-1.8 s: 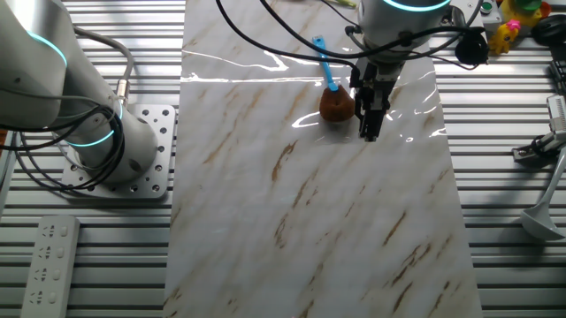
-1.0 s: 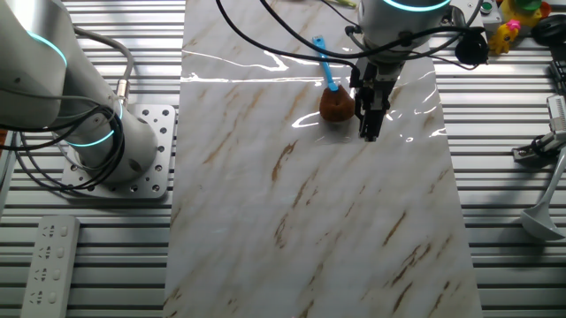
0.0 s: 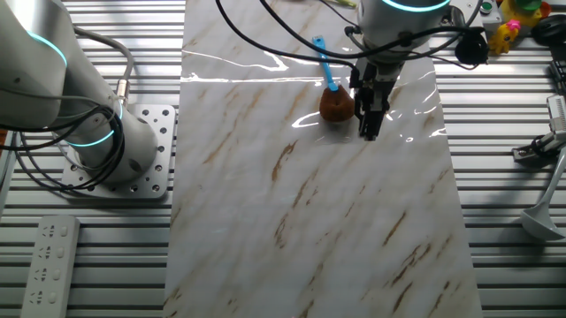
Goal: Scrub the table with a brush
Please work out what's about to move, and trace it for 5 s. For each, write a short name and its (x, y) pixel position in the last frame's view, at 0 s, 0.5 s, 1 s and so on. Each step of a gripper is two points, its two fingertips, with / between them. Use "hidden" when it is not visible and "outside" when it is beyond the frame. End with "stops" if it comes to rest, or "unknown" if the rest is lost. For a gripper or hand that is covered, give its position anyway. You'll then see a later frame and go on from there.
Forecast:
gripper: (358, 89)/(364, 134) (357, 104)/(361, 126) (358, 114)/(359, 116) (358, 115)/(358, 115) (362, 120)/(362, 120) (380, 133)/(380, 133) (389, 139)/(389, 139) (389, 141)/(389, 141) (388, 139)/(388, 139) (368, 111)/(376, 115) (366, 102)/(374, 107)

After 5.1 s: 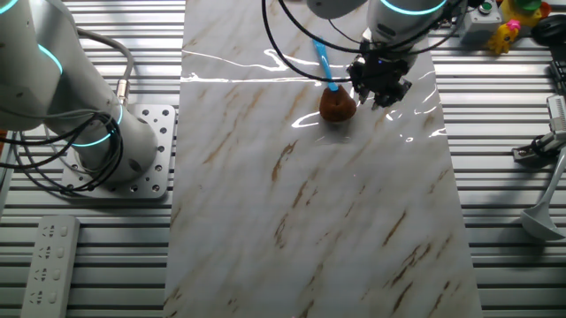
gripper: (365, 103)/(373, 107) (359, 92)/(374, 99) (350, 73)/(366, 80) (349, 74)/(366, 79) (342, 61)/(358, 65) (340, 63)/(357, 65) (336, 60)/(353, 61) (323, 58)/(339, 60) (316, 57)/(332, 59) stops

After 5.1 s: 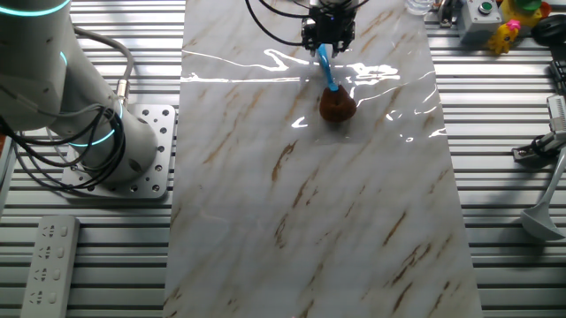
brown brush with blue handle: (333, 88) (329, 89) (326, 89) (327, 90) (337, 97) (338, 99) (337, 100) (335, 100) (336, 101) (338, 108) (338, 115)
gripper: (315, 56)/(331, 57) (317, 56)/(328, 57) (320, 56)/(326, 56) (324, 49)/(331, 49) (331, 56)/(338, 56) (333, 57)/(340, 57) (333, 56)/(339, 56) (333, 56)/(340, 56) (335, 57)/(342, 57) (335, 64)/(342, 64) (334, 70)/(340, 70)

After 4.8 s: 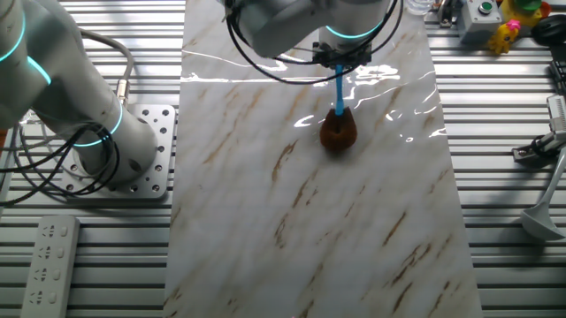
brown brush with blue handle: (339, 113) (337, 118) (335, 107) (335, 103) (336, 102) (337, 114) (332, 124) (332, 116) stops
gripper: (335, 68)/(341, 68) (332, 71)/(339, 71) (333, 64)/(339, 64) (333, 54)/(339, 55) (334, 60)/(340, 60) (333, 71)/(339, 71) (324, 78)/(331, 78) (326, 77)/(333, 77) (331, 64)/(338, 64) (332, 64)/(338, 64) (333, 70)/(339, 70)

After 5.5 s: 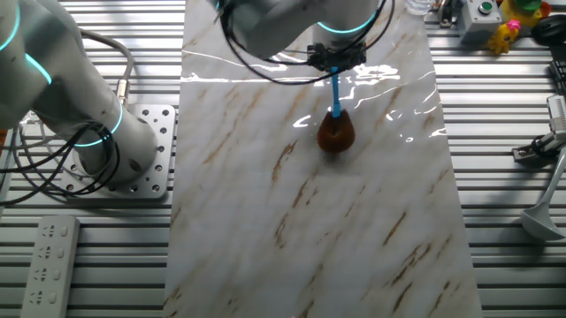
brown brush with blue handle: (336, 116) (336, 113) (335, 110) (334, 105) (332, 99) (334, 106) (336, 116) (335, 112) (335, 103) (337, 105) (338, 114)
gripper: (330, 71)/(337, 71) (332, 70)/(338, 70) (332, 67)/(338, 67) (331, 59)/(338, 60) (332, 57)/(338, 57) (333, 62)/(339, 62) (331, 74)/(338, 73) (331, 68)/(337, 68) (334, 57)/(340, 57) (335, 61)/(341, 61) (333, 71)/(340, 70)

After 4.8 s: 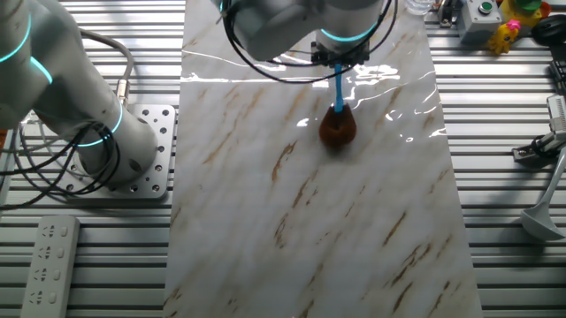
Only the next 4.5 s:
gripper: (333, 69)/(340, 69) (332, 76)/(339, 75) (332, 70)/(339, 70) (334, 54)/(341, 55) (336, 56)/(343, 56) (335, 67)/(342, 67) (332, 71)/(339, 71) (335, 68)/(341, 68) (335, 63)/(342, 63) (333, 59)/(339, 59)

